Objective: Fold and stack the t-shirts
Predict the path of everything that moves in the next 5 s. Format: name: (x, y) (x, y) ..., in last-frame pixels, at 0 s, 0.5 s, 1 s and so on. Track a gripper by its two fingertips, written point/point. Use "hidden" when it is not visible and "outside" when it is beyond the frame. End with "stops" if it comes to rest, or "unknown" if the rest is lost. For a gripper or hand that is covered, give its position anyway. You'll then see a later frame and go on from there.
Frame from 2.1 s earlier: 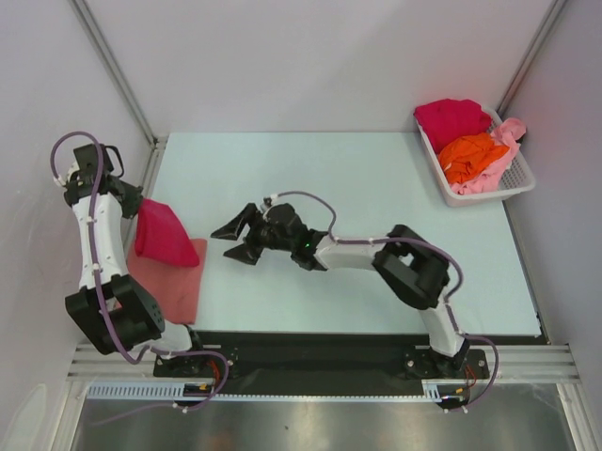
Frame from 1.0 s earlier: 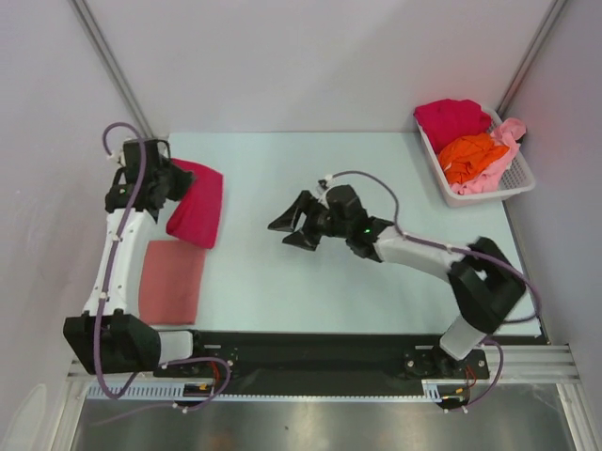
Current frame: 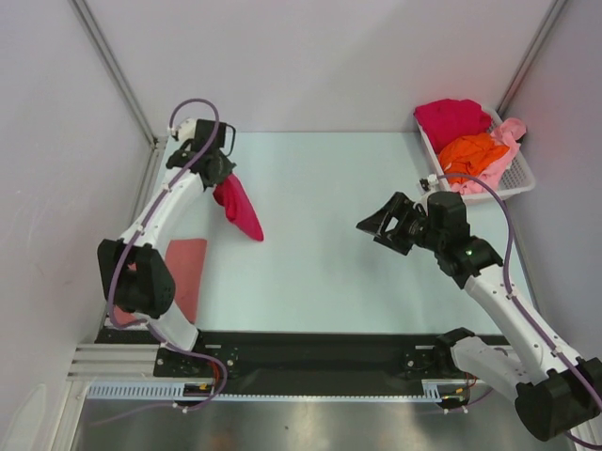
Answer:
folded crimson t-shirt: (238, 207) (196, 212) (183, 219) (170, 226) (166, 232) (168, 247) (165, 256) (162, 265) (158, 273) stops
robot's left gripper: (222, 173)/(222, 173) (178, 180)/(178, 180) (155, 194)/(155, 194) (134, 211)/(134, 211) (132, 219)/(132, 219) (132, 246)/(132, 246) (132, 273)/(132, 273) (129, 290)/(129, 290) (112, 309)/(128, 280) (163, 261)/(185, 236) (184, 259)/(203, 242)
robot's right gripper: (358, 225)/(374, 237) (357, 225)/(373, 237) (353, 225)/(369, 238) (352, 226)/(368, 238) (351, 228)/(366, 240) (351, 230)/(366, 242) (351, 231)/(365, 243) (350, 232)/(365, 245) (351, 237)/(366, 250) (355, 247)/(370, 260) (335, 257)/(352, 265)

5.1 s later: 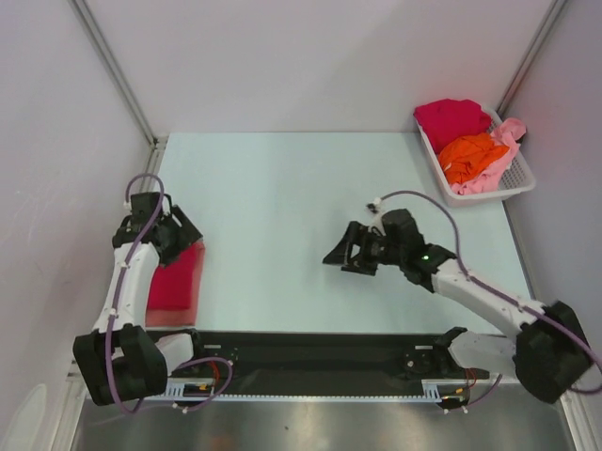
robot's left gripper: (178, 256)/(199, 239) (136, 226)/(161, 206) (135, 235)/(161, 216) (135, 235)/(161, 216) (135, 235)/(161, 216) (136, 250)/(159, 229) (161, 267)/(169, 254) (182, 262)/(182, 262) (169, 262)/(169, 262) (175, 261)/(175, 261) (189, 243)/(189, 243)
robot's right gripper: (324, 261)/(341, 267) (201, 290)/(210, 290) (180, 307)/(191, 309) (173, 303)/(184, 305) (183, 304)/(183, 304) (191, 306)/(191, 306) (209, 295)/(227, 293) (297, 259)/(312, 260) (309, 262)/(323, 263) stops

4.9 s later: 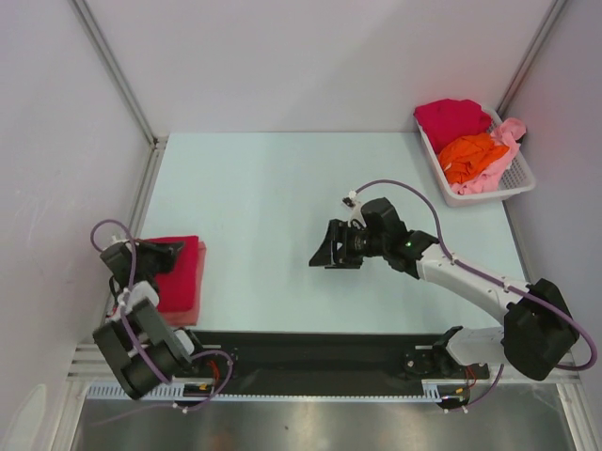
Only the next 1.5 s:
robot's left gripper: (183, 242)/(183, 242) (198, 234)/(198, 234) (274, 256)/(282, 251) (275, 288)/(275, 284)
robot's right gripper: (310, 263)/(324, 265) (313, 260)/(328, 262) (353, 279)/(366, 286) (360, 290)/(373, 302)

